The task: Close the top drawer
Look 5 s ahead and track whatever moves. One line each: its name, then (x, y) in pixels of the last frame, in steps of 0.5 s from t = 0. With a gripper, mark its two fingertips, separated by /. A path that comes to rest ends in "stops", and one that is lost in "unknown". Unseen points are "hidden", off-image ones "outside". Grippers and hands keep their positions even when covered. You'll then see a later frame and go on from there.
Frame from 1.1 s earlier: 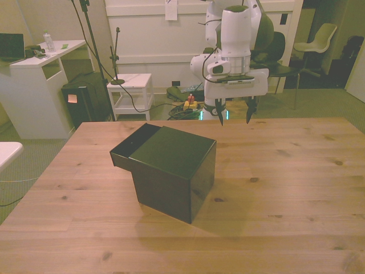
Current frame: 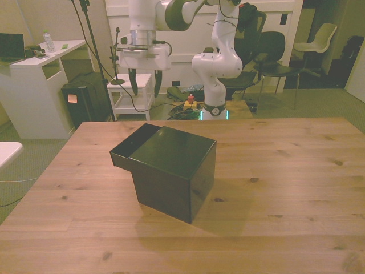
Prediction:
gripper: (139, 94)/(158, 96) (105, 95)/(123, 99) (79, 97)/(97, 102) (58, 104)/(78, 111) (71, 124)/(96, 130) (78, 126)/(103, 131) (80, 127)/(104, 133) (84, 132)/(105, 136) (94, 136)/(106, 139) (114, 148)/(115, 148) (127, 154)/(127, 154)

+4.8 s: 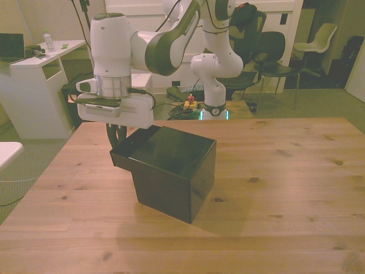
black drawer: (133, 146) (135, 147) (137, 148) (139, 148) (142, 149) (142, 149) (142, 149) (144, 149) (146, 150) hidden hidden
gripper: (124, 153)/(124, 153) (128, 156)/(128, 156) (129, 160)/(129, 160) (141, 155)/(141, 155) (141, 151)/(141, 151) (140, 151)/(140, 151) (137, 155)/(137, 155) (137, 158)/(137, 158) (142, 161)/(142, 161) (147, 154)/(147, 154) (197, 122)/(197, 122)

